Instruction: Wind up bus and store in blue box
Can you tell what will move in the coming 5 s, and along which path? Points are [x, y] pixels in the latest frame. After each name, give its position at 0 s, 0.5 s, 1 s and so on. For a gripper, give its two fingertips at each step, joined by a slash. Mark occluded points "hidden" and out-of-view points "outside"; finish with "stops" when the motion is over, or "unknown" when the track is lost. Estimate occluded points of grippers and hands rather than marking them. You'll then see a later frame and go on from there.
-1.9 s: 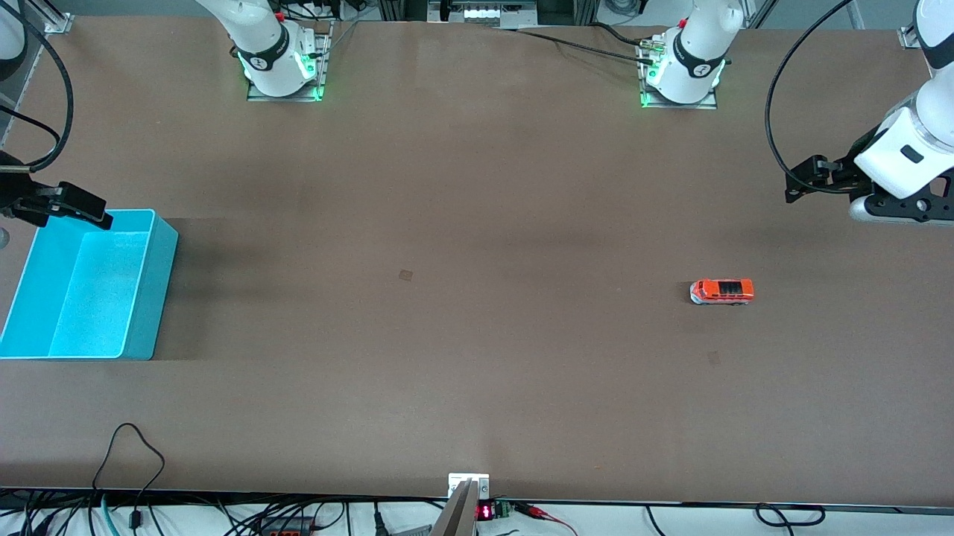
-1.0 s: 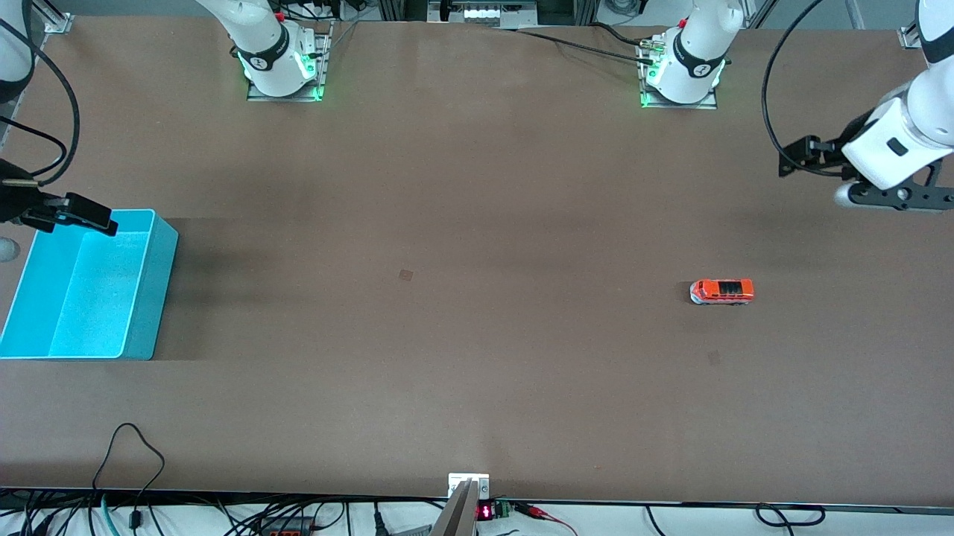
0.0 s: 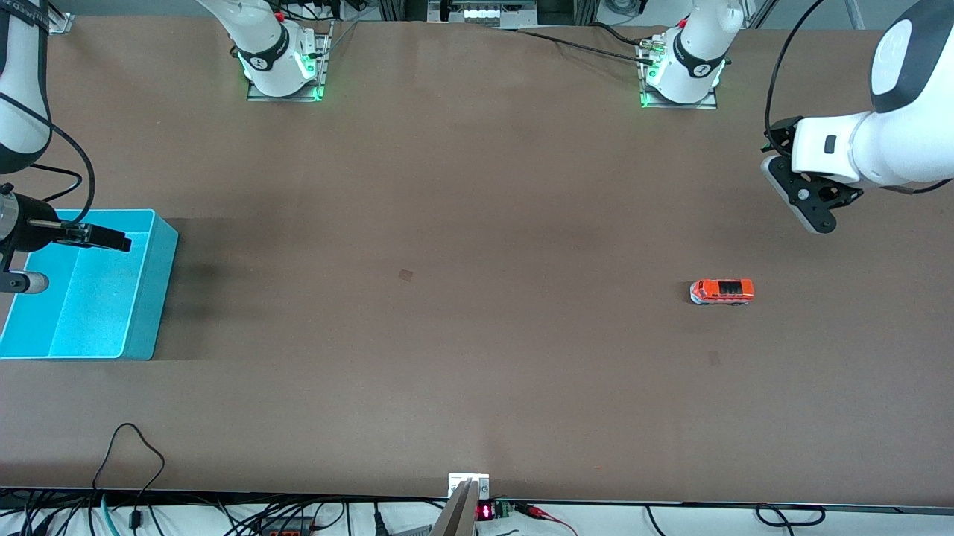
orange toy bus: [721, 292] [721, 292] [721, 292] [721, 292] [721, 292] [723, 294] [741, 295] [780, 292] [791, 292] [768, 292] [684, 295]
robot's left gripper: [768, 147]/[801, 188] [769, 195]/[787, 240] [752, 248]/[764, 290] [726, 267]/[735, 305] [720, 277]/[724, 308] [721, 283]/[724, 303] [736, 282]/[740, 302] [780, 280]/[784, 300] [790, 278]/[795, 300] [791, 271]/[799, 308] [789, 265]/[798, 304]

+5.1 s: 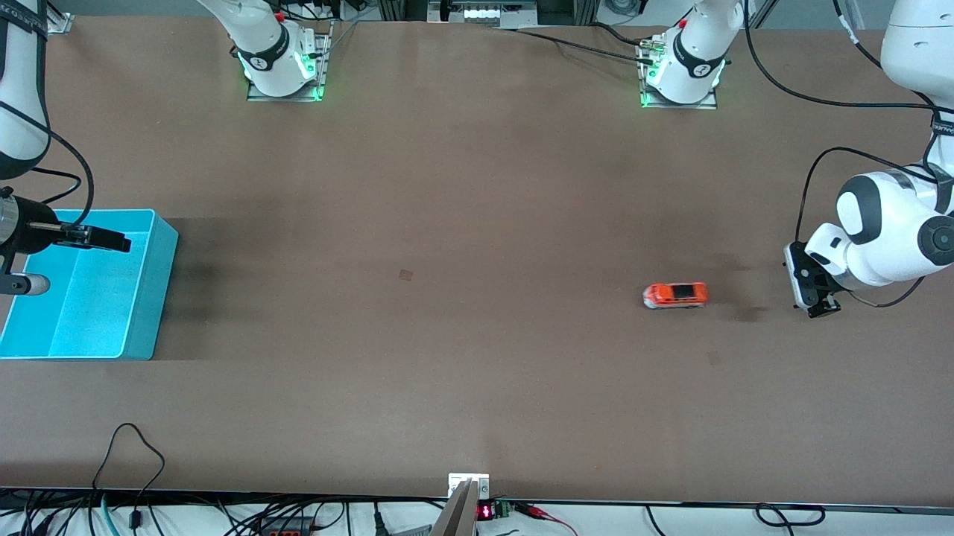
orange toy bus: [675, 295] [550, 300] [402, 306] [268, 311] [193, 314] [186, 314] stops
robot's left gripper: [788, 265]/[798, 304] [789, 259]/[801, 297] [804, 226]/[821, 267] [826, 185]/[855, 225] [834, 181]/[882, 211] [806, 185]/[860, 208] [792, 201]/[853, 209] [803, 198]/[863, 202] [796, 195]/[855, 199] stops
robot's right gripper: [79, 241]/[129, 245] [79, 241]/[129, 245] [79, 241]/[129, 245] [79, 241]/[128, 245] [79, 241]/[128, 245] [90, 244]/[138, 245] [114, 277]/[159, 259] [142, 314]/[174, 279] [165, 328]/[183, 288] [167, 329]/[180, 290] [178, 333]/[190, 294]

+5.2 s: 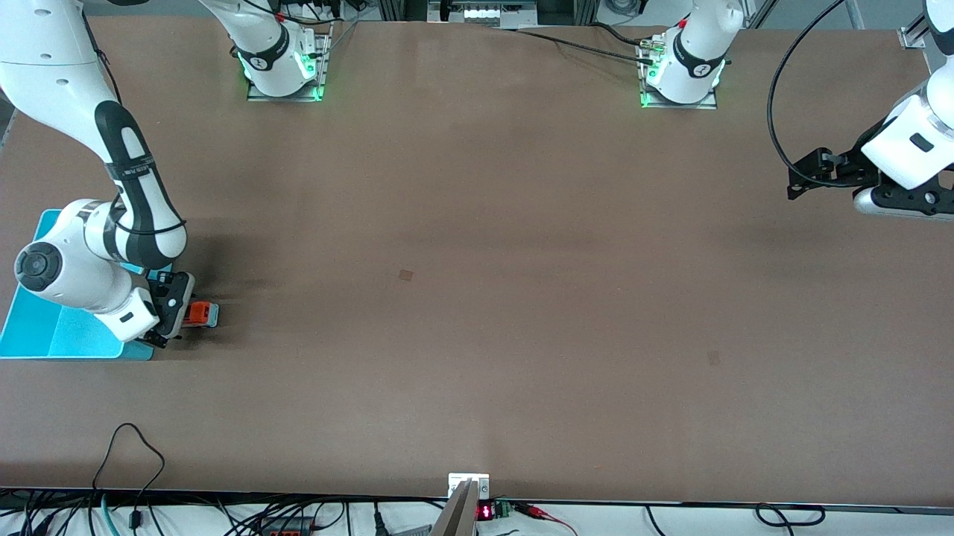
orange toy bus: [185, 314] [183, 320] [187, 331] [160, 325] [92, 285] [82, 261] [96, 257] stops
robot's right gripper: [182, 336]/[194, 298] [188, 333]/[195, 311] [186, 342]/[200, 322] [168, 344]/[192, 328] [68, 287]/[96, 284] [77, 268]/[100, 269] [95, 261]/[116, 263] [87, 265]/[109, 265] [84, 266]/[111, 266] [77, 274]/[116, 274] [36, 284]/[82, 277]

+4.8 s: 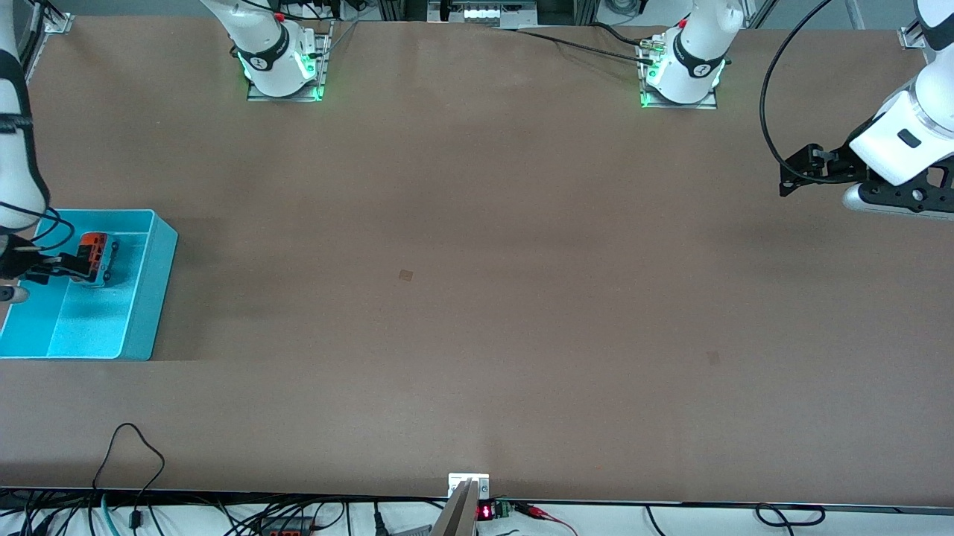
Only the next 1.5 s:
robot's right gripper: [55, 281]/[98, 278] [4, 271]/[54, 265] outside/[57, 203] [5, 178]/[69, 170]

